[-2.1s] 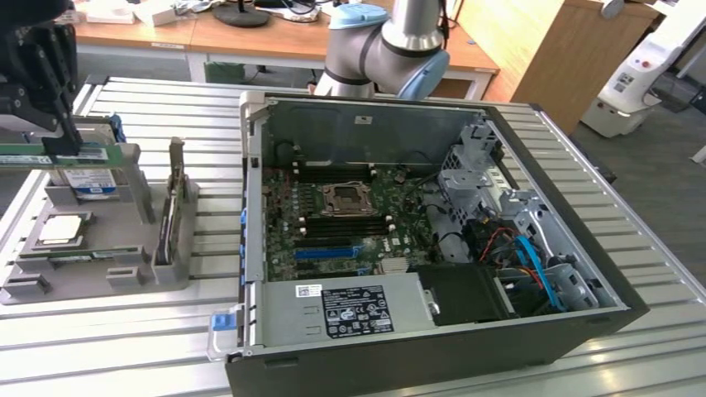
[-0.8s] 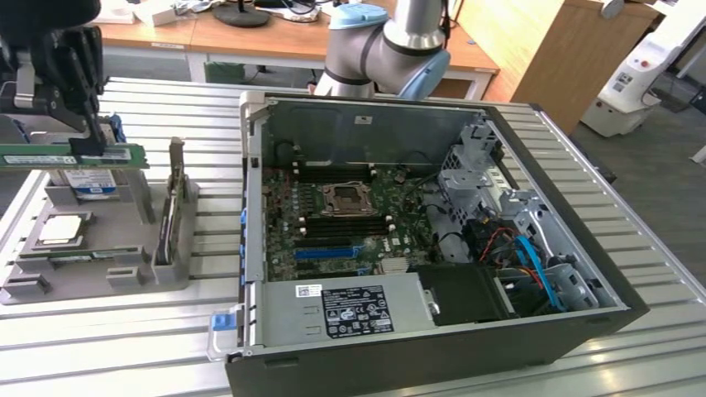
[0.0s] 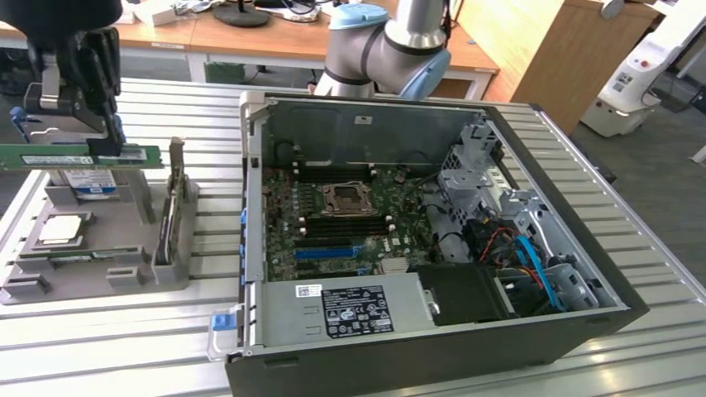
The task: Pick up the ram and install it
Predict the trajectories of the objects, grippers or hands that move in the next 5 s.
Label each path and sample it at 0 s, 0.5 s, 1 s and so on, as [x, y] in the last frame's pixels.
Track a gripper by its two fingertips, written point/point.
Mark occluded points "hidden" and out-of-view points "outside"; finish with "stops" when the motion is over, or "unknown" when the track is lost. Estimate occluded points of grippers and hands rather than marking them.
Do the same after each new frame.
green RAM stick: [77, 157] [88, 157] [100, 157] [113, 157] [126, 157] [139, 157] [151, 157] [163, 157] [175, 157] [187, 157] [199, 158]
black gripper: [105, 154]/[109, 149] [117, 154]/[120, 149] [128, 154]/[132, 149] [140, 155]/[144, 149] [152, 156]/[156, 150] [165, 156]/[169, 150] [178, 156]/[181, 150] [190, 156]/[193, 150] [202, 156]/[204, 151] [213, 156]/[216, 151] [225, 157]/[227, 151]

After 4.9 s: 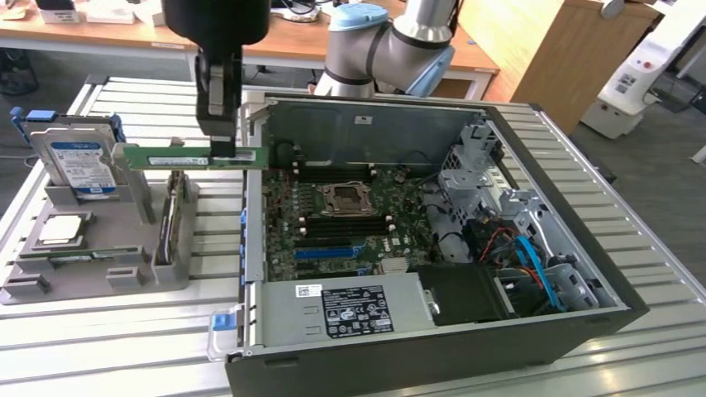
green RAM stick: [196, 158] [208, 158] [219, 158] [228, 158] [238, 158] [251, 158] [264, 159] [278, 159] [291, 159] [304, 159] [318, 159]
black gripper: [223, 157]/[225, 151] [234, 157]/[236, 151] [245, 157]/[247, 151] [253, 157]/[255, 151] [264, 157]/[265, 151] [276, 157]/[277, 152] [289, 158]/[290, 152] [303, 158]/[304, 152] [317, 158]/[317, 152] [330, 158]/[330, 152] [344, 158]/[344, 152]

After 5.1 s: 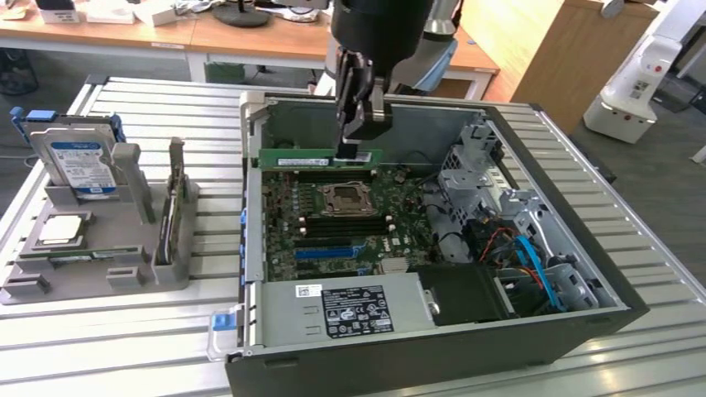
green RAM stick: [321, 159] [331, 160] [344, 160] [357, 160] [368, 160] [368, 157] [367, 154] [366, 151] [364, 145] [361, 139] [360, 134]
black gripper: [346, 158]/[346, 152] [356, 159]/[356, 153] [370, 159]/[370, 153] [383, 159]/[382, 153] [394, 159]/[393, 153] [393, 156]/[392, 151] [392, 153]/[391, 148] [391, 150]/[390, 144] [388, 143]/[387, 138] [386, 137]/[385, 133] [384, 133]/[383, 128]

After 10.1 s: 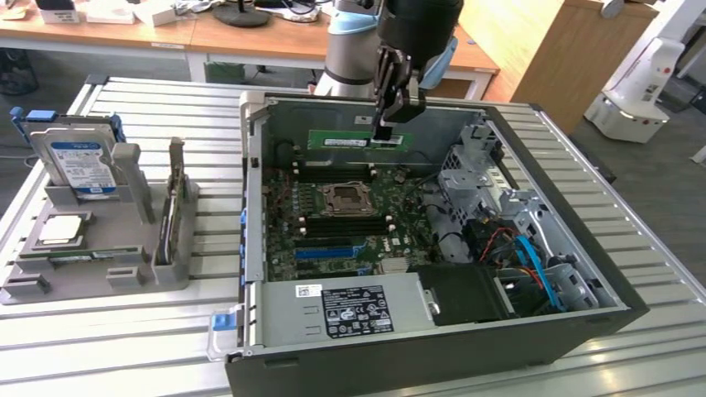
green RAM stick: [360, 140] [360, 141] [359, 144] [359, 147] [357, 150] [357, 152] [356, 154] [356, 157] [355, 159] stops
black gripper: [382, 140]/[381, 136] [382, 141]/[381, 137] [381, 144]/[380, 140] [381, 147]/[379, 142] [379, 150]/[378, 146] [379, 152]/[378, 148] [378, 154]/[377, 150] [377, 157]/[376, 152] [377, 159]/[375, 155] stops

